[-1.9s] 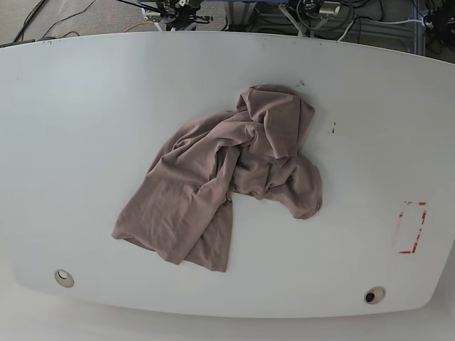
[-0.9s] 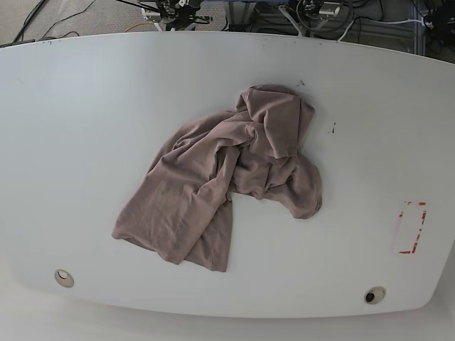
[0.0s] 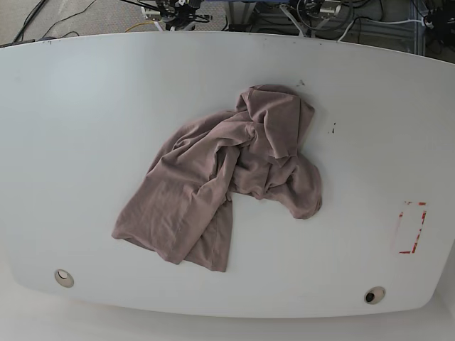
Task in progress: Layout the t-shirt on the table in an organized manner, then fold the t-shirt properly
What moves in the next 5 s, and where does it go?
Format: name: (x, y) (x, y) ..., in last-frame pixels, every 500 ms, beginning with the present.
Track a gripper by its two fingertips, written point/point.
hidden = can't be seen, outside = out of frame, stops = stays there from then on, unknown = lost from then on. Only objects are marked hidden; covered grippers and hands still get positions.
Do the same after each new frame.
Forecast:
robot's left gripper: (297, 23)/(293, 22) (297, 23)/(293, 23) (297, 24)/(293, 23) (297, 23)/(293, 23) (298, 23)/(293, 23) (300, 24)/(296, 23) (305, 27)/(300, 26) (307, 19)/(299, 18) (316, 14)/(310, 12) (318, 9)/(311, 7) (319, 5)/(312, 3)
robot's right gripper: (191, 27)/(189, 27) (191, 27)/(189, 27) (191, 27)/(189, 27) (191, 26)/(189, 26) (191, 26)/(189, 26) (189, 25)/(187, 25) (188, 18)/(186, 18) (184, 18)/(182, 17) (173, 6)/(172, 6) outside outside

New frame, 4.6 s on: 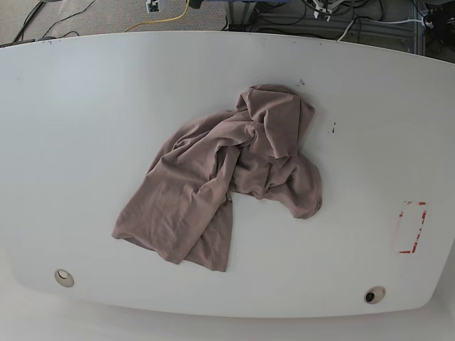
robot's left gripper: (318, 8)/(312, 6) (318, 4)/(312, 2) (325, 5)/(319, 3) (333, 1)/outside outside outside (338, 14)/(331, 12) (339, 34)/(330, 31) (340, 48)/(330, 45) (335, 52)/(326, 48) (333, 45)/(323, 40)
robot's right gripper: outside outside outside outside outside (161, 2)/(160, 2) (160, 9)/(159, 9) (160, 15)/(159, 15) (162, 27)/(155, 29) (161, 33)/(155, 35) (164, 47)/(152, 50)

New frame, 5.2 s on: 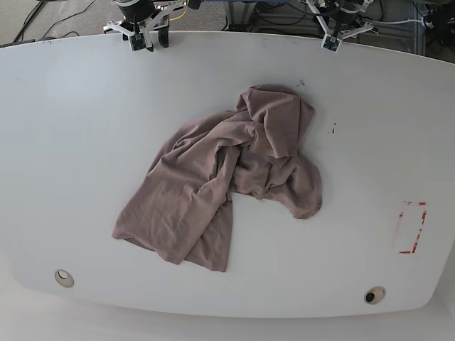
robot's left gripper: (334, 44)/(325, 40) (335, 38)/(325, 34) (336, 32)/(326, 28) (351, 36)/(341, 32) (366, 45)/(355, 42) (371, 79)/(360, 77) (360, 107)/(349, 104) (355, 120)/(344, 116) (355, 141)/(345, 137) (340, 138)/(330, 132) (348, 139)/(338, 133)
robot's right gripper: (164, 46)/(152, 49) (164, 46)/(152, 49) (163, 47)/(151, 49) (153, 48)/(141, 50) (154, 45)/(141, 48) (154, 62)/(142, 65) (153, 92)/(140, 94) (168, 120)/(155, 124) (173, 163)/(160, 165) (161, 176)/(136, 178) (226, 137)/(202, 144)

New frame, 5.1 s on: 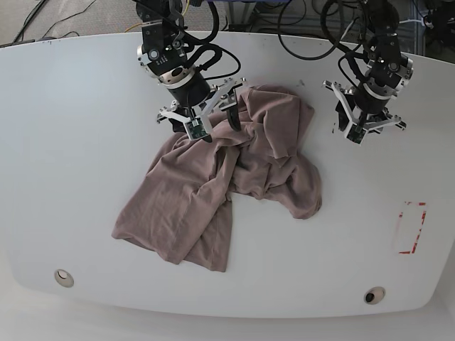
mauve t-shirt: (223, 173) (223, 173) (223, 173) (223, 173) (220, 174) (197, 172) (162, 164) (145, 161) stops
robot's left gripper: (352, 140)/(342, 135) (372, 148)/(362, 144) (386, 149)/(375, 145) (387, 149)/(377, 145) (386, 149)/(376, 145) (373, 151)/(362, 146) (346, 150)/(335, 145) (304, 171)/(294, 165) (283, 201)/(274, 198) (288, 216)/(265, 220) (261, 219)/(240, 225)
robot's right gripper: (237, 130)/(212, 139) (268, 127)/(244, 139) (284, 116)/(263, 130) (277, 112)/(266, 119) (234, 114)/(233, 115) (135, 119)/(134, 119) (51, 139)/(50, 139) (50, 147)/(39, 146) (61, 143)/(45, 140) stops

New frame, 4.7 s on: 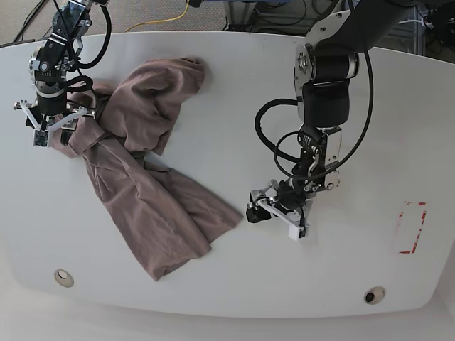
mauve t-shirt: (145, 161) (145, 161) (145, 161) (145, 161) (148, 160) (163, 159) (195, 159) (218, 157) (243, 146) (274, 141) (282, 141)
robot's left gripper: (275, 218)/(254, 222) (252, 221)/(232, 228) (245, 223)/(226, 230) (243, 222)/(243, 222) (237, 222)/(237, 222) (271, 213)/(271, 213) (336, 195)/(335, 195) (368, 175)/(368, 175) (400, 168)/(400, 168) (429, 176)/(429, 176) (434, 182)/(433, 182)
robot's right gripper: (62, 144)/(46, 141) (62, 143)/(46, 140) (65, 142)/(48, 139) (78, 142)/(61, 141) (77, 142)/(61, 141) (73, 146)/(56, 144) (124, 124)/(107, 127) (129, 120)/(112, 124) (151, 110)/(134, 115) (148, 105)/(132, 111) (162, 81)/(146, 88)

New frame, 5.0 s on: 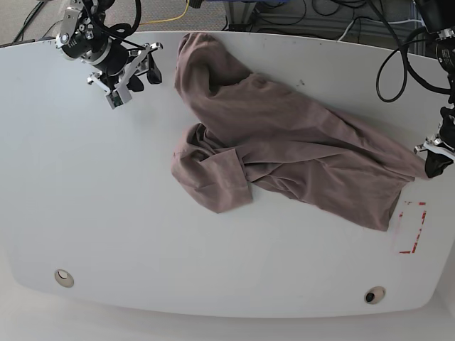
mauve t-shirt: (282, 141) (284, 142) (284, 141) (263, 147) (246, 151) stops
robot's left gripper: (434, 182)/(433, 182) (433, 181)/(433, 182) (433, 181)/(433, 181) (433, 181)/(432, 181) (420, 178)/(420, 178) (413, 179)/(413, 179) (413, 179)/(413, 179) (409, 179)/(409, 179) stops
robot's right gripper: (162, 81)/(146, 88) (203, 66)/(189, 75) (205, 66)/(201, 69) (155, 97)/(154, 98) (118, 132)/(111, 135) (141, 113)/(105, 132) (146, 81)/(111, 96) (141, 89)/(105, 90) (139, 89)/(108, 82) (152, 103)/(125, 96) (153, 99)/(138, 96)

